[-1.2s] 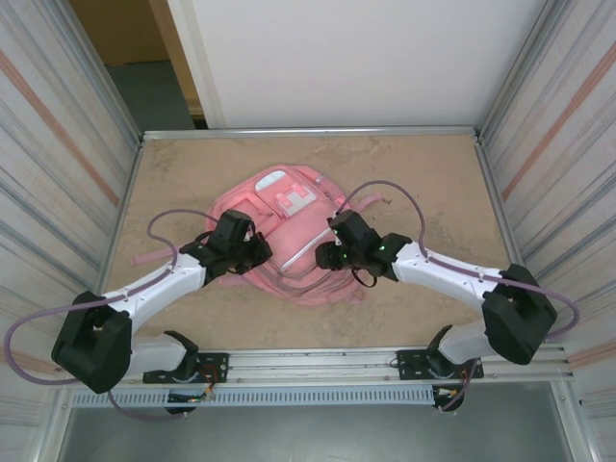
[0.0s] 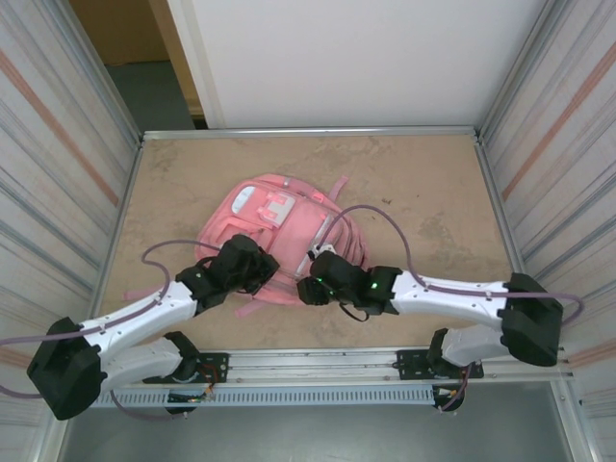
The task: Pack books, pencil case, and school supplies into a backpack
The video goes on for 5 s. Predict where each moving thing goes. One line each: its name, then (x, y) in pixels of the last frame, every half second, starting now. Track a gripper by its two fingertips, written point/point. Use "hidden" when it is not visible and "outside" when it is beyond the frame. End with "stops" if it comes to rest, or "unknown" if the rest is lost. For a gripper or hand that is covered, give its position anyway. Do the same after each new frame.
pink backpack: (280, 240) (281, 240) (285, 241) (285, 241) (280, 243) (276, 243) (269, 243) (295, 225) (303, 229) stops
robot's left gripper: (279, 264)/(279, 263) (282, 263)/(282, 263) (287, 265)/(287, 265) (287, 264)/(287, 264) (282, 265)/(282, 265) (278, 263)/(278, 263) (255, 260)/(256, 260) (262, 225)/(270, 216) (265, 260)/(277, 249) (278, 256)/(278, 255) (258, 240)/(259, 239)
robot's right gripper: (302, 285)/(316, 281) (299, 282)/(315, 280) (298, 280)/(316, 282) (304, 280)/(316, 282) (309, 279)/(313, 279) (312, 277)/(312, 276) (316, 271)/(316, 271) (305, 270)/(305, 270) (292, 275)/(292, 275) (295, 272)/(295, 272) (336, 256)/(336, 256)

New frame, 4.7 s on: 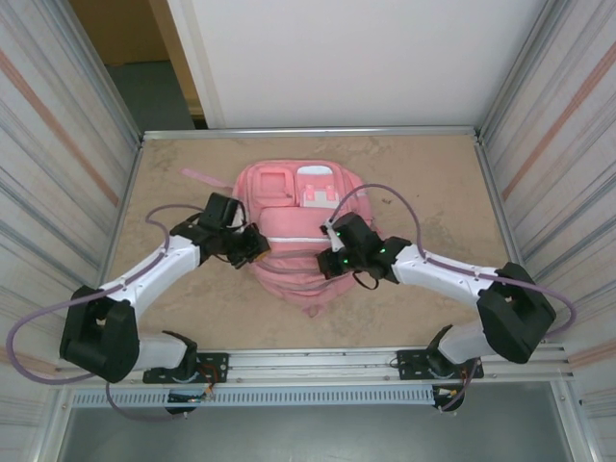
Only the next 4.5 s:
pink backpack: (304, 230) (302, 225) (298, 241) (298, 249) stops
robot's left gripper: (269, 248)/(269, 248) (250, 226)/(253, 223) (232, 245)/(241, 232) (255, 272)/(260, 266) (261, 264)/(261, 264) (248, 262)/(265, 247) (205, 240)/(240, 245) (187, 228)/(221, 232) (189, 212)/(221, 215) (190, 212)/(221, 215)
robot's right gripper: (321, 261)/(321, 261) (319, 259)/(319, 259) (263, 284)/(263, 284) (263, 298)/(263, 298) (302, 282)/(302, 282) (336, 262)/(363, 253) (402, 234)/(439, 235) (405, 226)/(437, 227) (412, 213)/(444, 216) (412, 213)/(444, 217)

